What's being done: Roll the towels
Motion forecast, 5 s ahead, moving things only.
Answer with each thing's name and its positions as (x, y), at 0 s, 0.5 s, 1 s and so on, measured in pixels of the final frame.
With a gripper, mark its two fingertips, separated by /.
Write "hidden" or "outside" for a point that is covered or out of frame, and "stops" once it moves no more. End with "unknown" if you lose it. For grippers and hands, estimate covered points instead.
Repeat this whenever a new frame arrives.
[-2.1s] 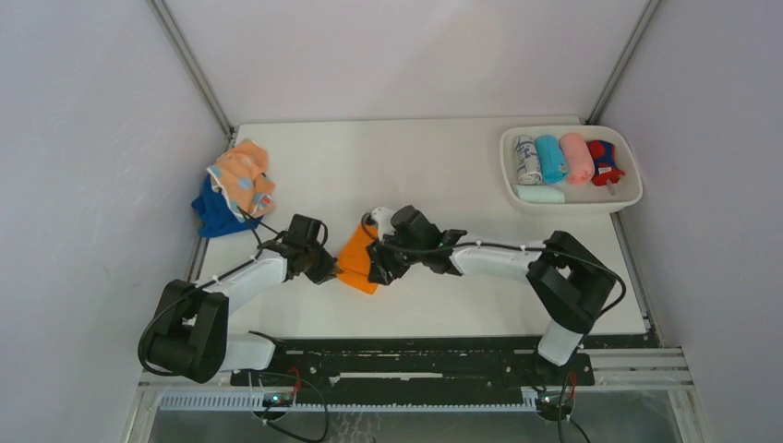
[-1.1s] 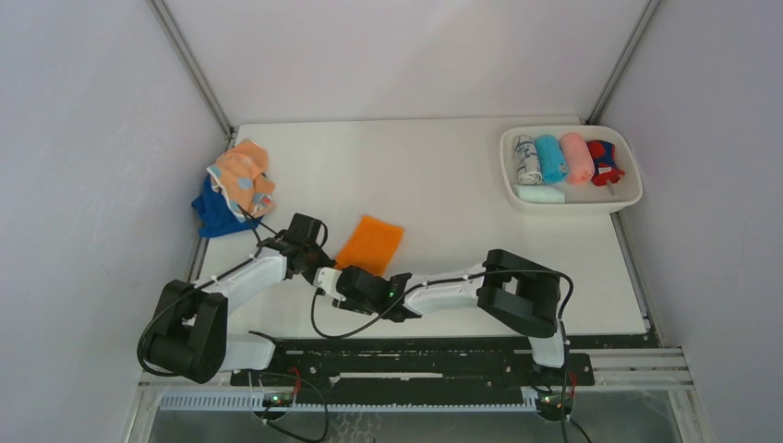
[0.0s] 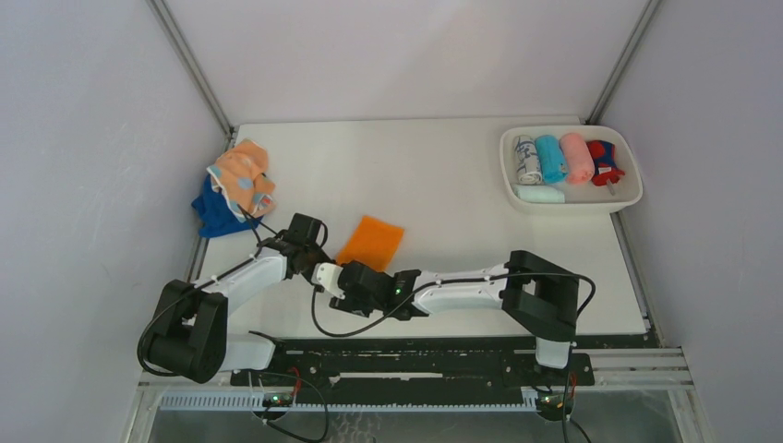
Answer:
robot's left gripper: (336, 276)/(336, 276) (336, 275)/(336, 275) (336, 274)/(336, 274) (325, 261)/(337, 247) (330, 280)/(344, 262) (340, 280)/(351, 263) (348, 270)/(348, 270) (337, 276)/(337, 276) (335, 279)/(335, 279) (335, 279)/(335, 279) (323, 268)/(337, 256)
robot's right gripper: (352, 301)/(358, 283) (357, 304)/(361, 289) (360, 289)/(361, 288) (367, 288)/(367, 288) (373, 283)/(373, 283) (375, 279)/(375, 280) (376, 280)/(376, 280) (362, 291)/(370, 280) (358, 304)/(364, 285) (358, 298)/(359, 295) (366, 281)/(366, 280)

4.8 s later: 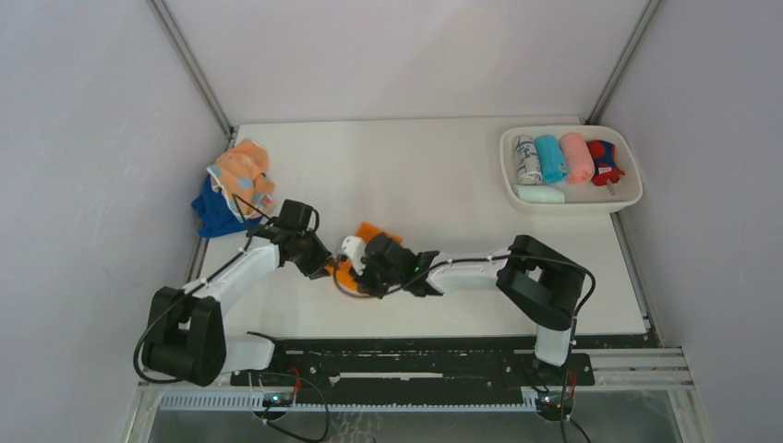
robot's left gripper: (329, 272)/(336, 266) (323, 279)/(341, 260) (337, 275)/(351, 256) (339, 274)/(348, 261) (343, 270)/(345, 266) (339, 272)/(342, 269) (339, 273)/(342, 270) (339, 272)/(342, 269) (335, 274)/(340, 269) (323, 272)/(337, 254) (342, 279)/(356, 261)
robot's right gripper: (360, 287)/(361, 286) (369, 278)/(370, 278) (370, 278)/(371, 278) (371, 278)/(371, 278) (371, 274)/(375, 274) (360, 291)/(368, 275) (360, 294)/(366, 276) (363, 286)/(367, 275) (364, 282)/(365, 281) (374, 287)/(375, 286) (380, 288)/(380, 288)

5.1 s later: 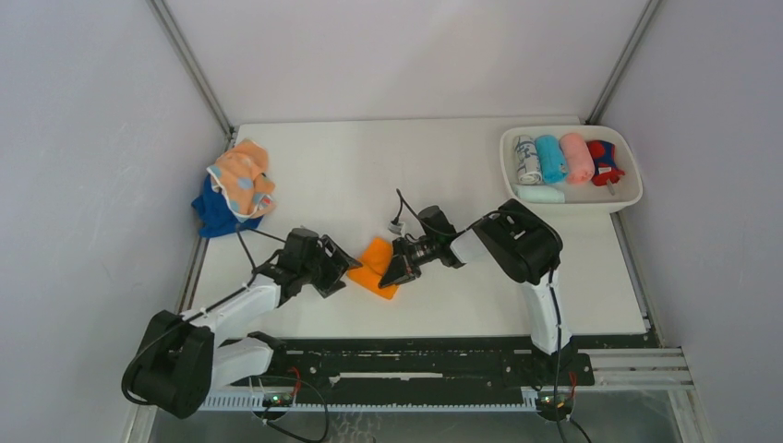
robot's left gripper: (345, 282)/(360, 264) (352, 276)/(363, 263) (343, 278)/(347, 274) (338, 280)/(343, 276) (339, 280)/(343, 276) (339, 280)/(344, 277) (339, 280)/(344, 276) (325, 281)/(341, 263) (337, 284)/(355, 262) (347, 282)/(362, 265) (353, 276)/(360, 268)
robot's right gripper: (380, 287)/(381, 288) (380, 287)/(381, 288) (372, 289)/(377, 287) (359, 306)/(369, 285) (362, 309)/(368, 287) (363, 310)/(366, 291) (368, 297)/(369, 294) (375, 292)/(376, 290) (383, 286)/(384, 286) stops

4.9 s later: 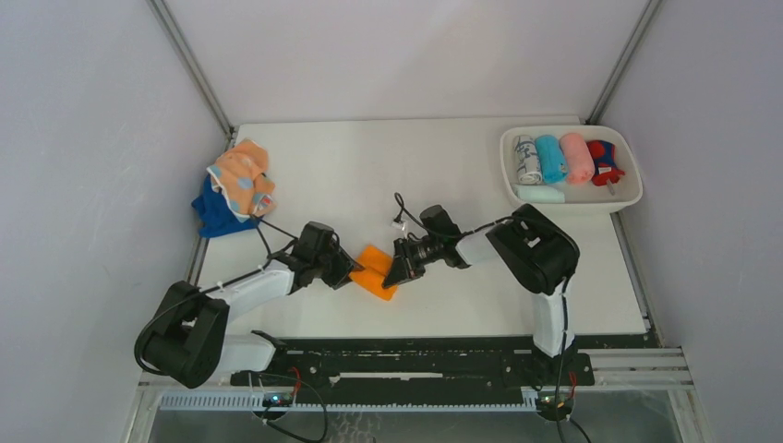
robot's left gripper: (353, 276)/(361, 268) (348, 278)/(357, 270) (348, 278)/(357, 270) (347, 280)/(358, 270) (334, 276)/(353, 256) (339, 278)/(358, 258) (348, 276)/(362, 262) (354, 271)/(362, 264) (353, 271)/(361, 264) (351, 273)/(363, 264) (339, 274)/(358, 257)
robot's right gripper: (383, 286)/(385, 286) (375, 289)/(387, 273) (372, 305)/(381, 280) (377, 301)/(380, 290) (375, 293)/(378, 286) (376, 289)/(378, 286) (379, 288)/(381, 287) (377, 288)/(387, 281) (360, 296)/(374, 269) (373, 295)/(380, 277) (376, 285)/(381, 276)

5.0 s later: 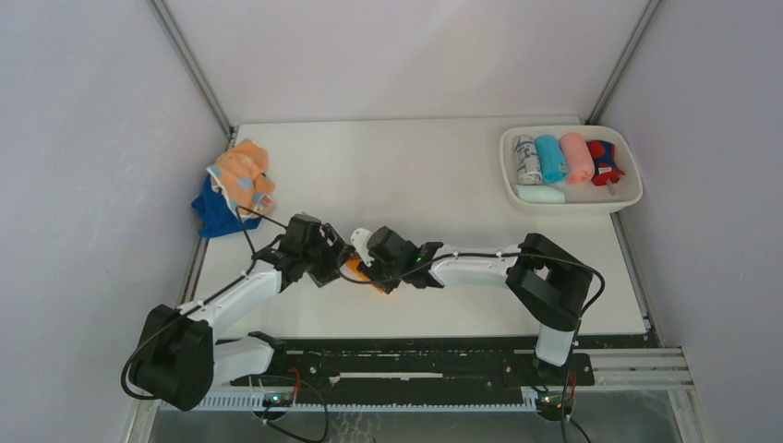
orange towel: (368, 274) (365, 280) hidden hidden hidden hidden (426, 256) (530, 209) (580, 193) (588, 194) (587, 196)
robot's left gripper: (340, 273)/(358, 256) (346, 276)/(361, 261) (352, 274)/(360, 267) (354, 274)/(361, 267) (354, 274)/(361, 267) (354, 273)/(362, 265) (311, 226)/(331, 209) (243, 214)/(277, 197) (232, 219)/(269, 202) (227, 221)/(264, 203) (225, 222)/(262, 204)
robot's right gripper: (375, 284)/(380, 276) (371, 291)/(375, 284) (370, 303)/(382, 279) (366, 294)/(375, 270) (365, 292)/(374, 271) (370, 283)/(374, 277) (407, 259)/(411, 253) (511, 193)/(519, 193) (587, 179)/(593, 184) (592, 187)/(597, 192) (582, 202)/(586, 207)

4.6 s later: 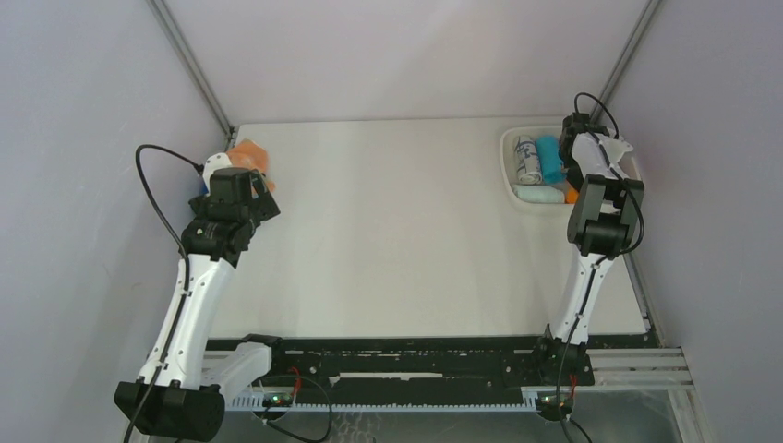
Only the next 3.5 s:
robot's left gripper: (226, 221)/(263, 203) (225, 222)/(262, 204) (226, 224)/(262, 206) (225, 223)/(262, 206) (225, 223)/(261, 205) (224, 222)/(261, 204) (216, 223)/(253, 202) (185, 242)/(221, 219)
robot's right gripper: (588, 196)/(592, 200) (581, 202)/(585, 207) (578, 199)/(584, 208) (577, 195)/(584, 207) (578, 191)/(586, 207) (584, 188)/(593, 206) (583, 179)/(598, 203) (551, 178)/(584, 200)

